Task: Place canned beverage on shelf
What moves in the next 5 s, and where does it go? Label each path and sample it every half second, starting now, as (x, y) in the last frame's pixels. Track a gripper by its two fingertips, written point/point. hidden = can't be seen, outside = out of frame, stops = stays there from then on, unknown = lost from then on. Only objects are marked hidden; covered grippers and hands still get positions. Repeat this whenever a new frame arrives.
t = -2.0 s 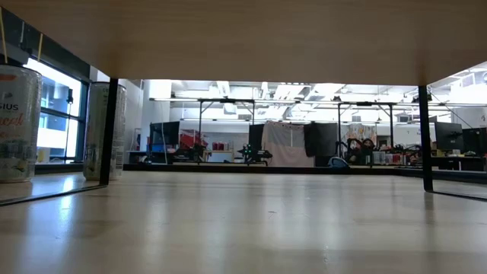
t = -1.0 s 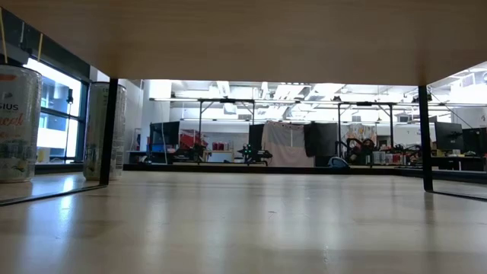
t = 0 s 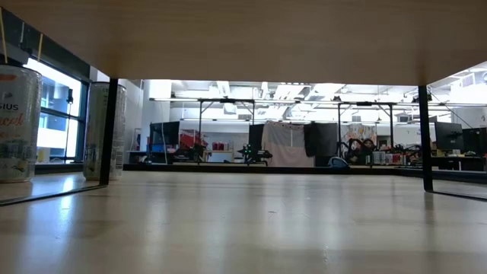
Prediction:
black robot gripper: outside outside outside outside outside outside outside outside outside (100, 80)/(126, 88) (96, 93)/(124, 98)

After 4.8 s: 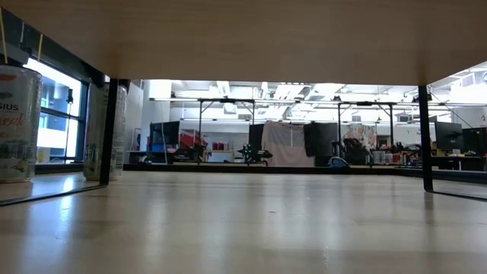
pale beverage can with barcode: (105, 131) (105, 131) (105, 131) (104, 131) (103, 131) (105, 113) hidden hidden hidden hidden hidden
black robot gripper: (100, 88)/(127, 94) (90, 101)/(119, 104) (96, 103)/(122, 105) (99, 104)/(123, 106) (94, 105)/(119, 107) (102, 87)/(122, 90) outside outside outside outside outside

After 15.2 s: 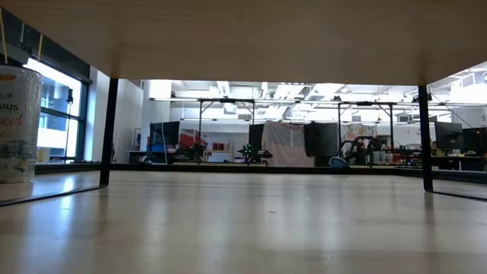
black robot gripper: outside outside outside outside (0, 43)/(40, 61) (0, 66)/(34, 79) (0, 79)/(33, 89) (0, 79)/(34, 89) (0, 78)/(33, 89) (0, 77)/(35, 87) (0, 76)/(37, 87)

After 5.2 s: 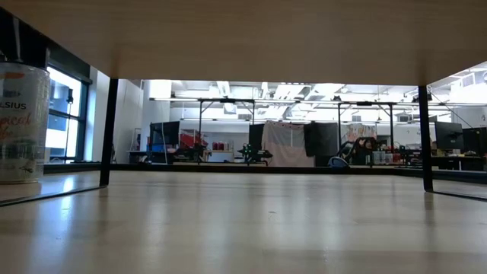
white and orange Celsius can: (18, 123) (18, 123) (18, 123) (12, 86) hidden hidden hidden hidden hidden hidden hidden
black robot gripper: (0, 76)/(38, 87) (11, 86)/(40, 94) (11, 89)/(40, 96) (2, 43)/(32, 57) outside outside outside outside outside outside outside

